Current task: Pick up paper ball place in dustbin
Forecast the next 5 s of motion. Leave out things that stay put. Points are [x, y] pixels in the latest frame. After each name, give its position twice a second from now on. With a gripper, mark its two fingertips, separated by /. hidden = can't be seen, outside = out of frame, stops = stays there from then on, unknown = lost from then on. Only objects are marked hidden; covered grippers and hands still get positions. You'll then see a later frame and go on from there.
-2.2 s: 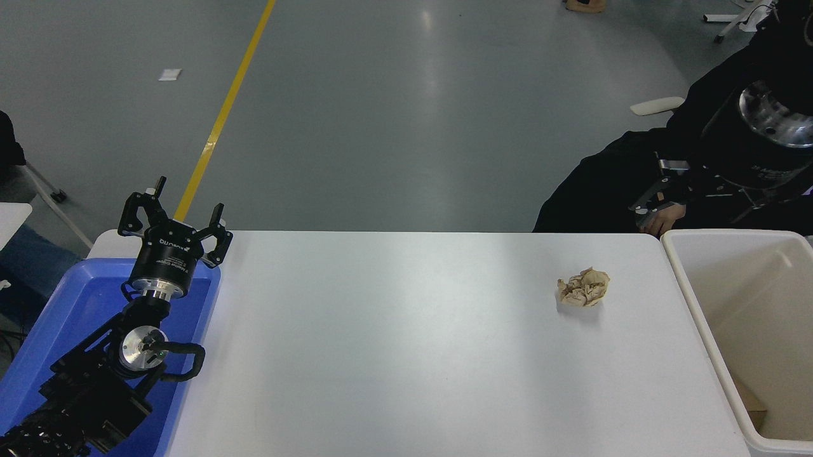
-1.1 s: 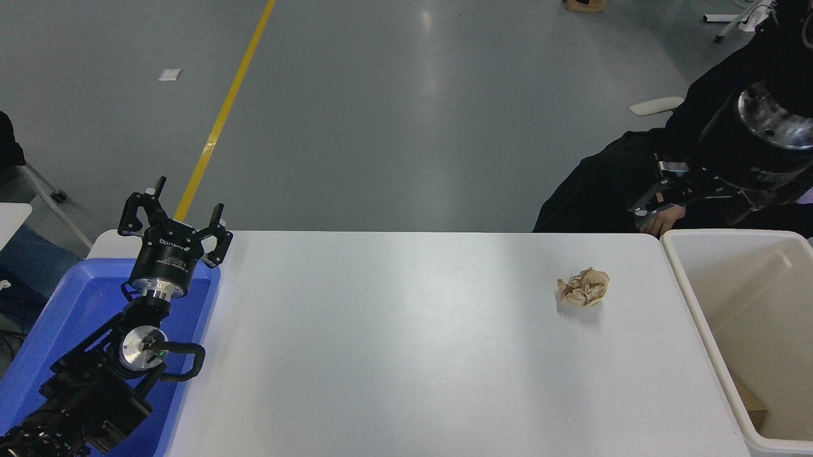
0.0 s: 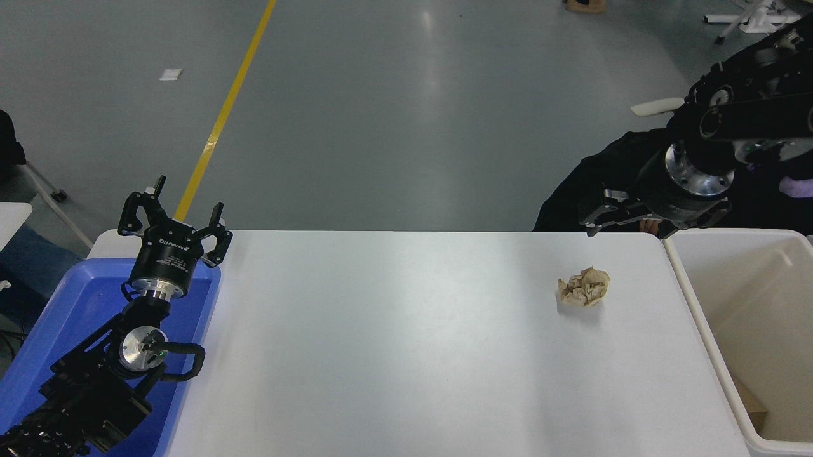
crumpled brown paper ball: [583, 288] [583, 288] [583, 288] [583, 288] [583, 288] [583, 288] [584, 289] [584, 290] [584, 293] [588, 297] [606, 304]
robot's right gripper: [597, 234]/[665, 237] [583, 242]/[641, 247] [571, 265]/[621, 275] [574, 268]/[619, 285] [577, 274]/[619, 292] [579, 278]/[620, 297] [578, 282]/[604, 295] [583, 289]/[595, 296] [586, 295]/[586, 295] [590, 298]/[590, 298] [614, 310]/[614, 310]

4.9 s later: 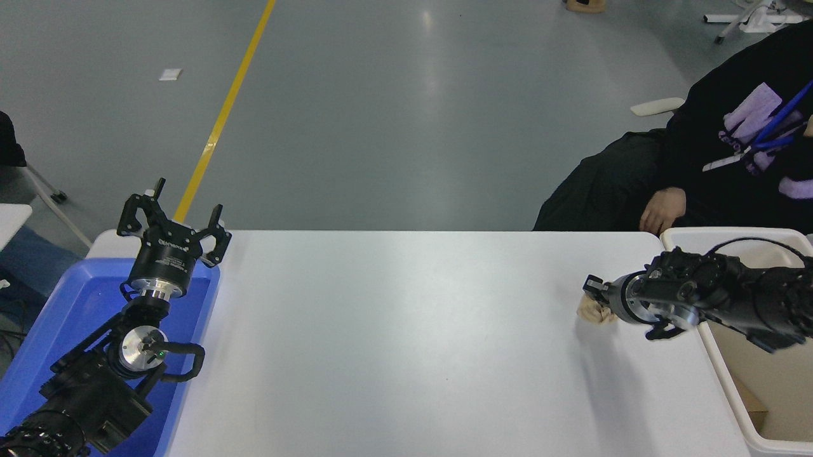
crumpled brown paper ball: [600, 306] [630, 296] [634, 232] [642, 217] [660, 222] [719, 259] [796, 307] [802, 323] [793, 330] [790, 333] hidden
robot's right gripper: [605, 307]/[605, 307] [636, 298]/[636, 298] [643, 225]/[643, 225] [650, 212]/[650, 212] [663, 213]/[663, 213] [733, 259]/[733, 259] outside outside [810, 325]/[810, 325] [796, 316]/outside [802, 309]/outside

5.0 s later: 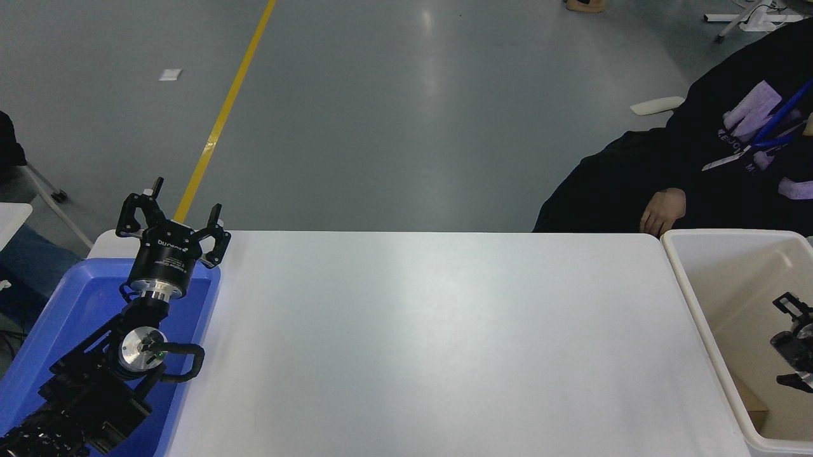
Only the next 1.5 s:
robot's right gripper: [803, 310]/outside [787, 299]/outside [720, 296]/[776, 331] [625, 238]/[690, 255]

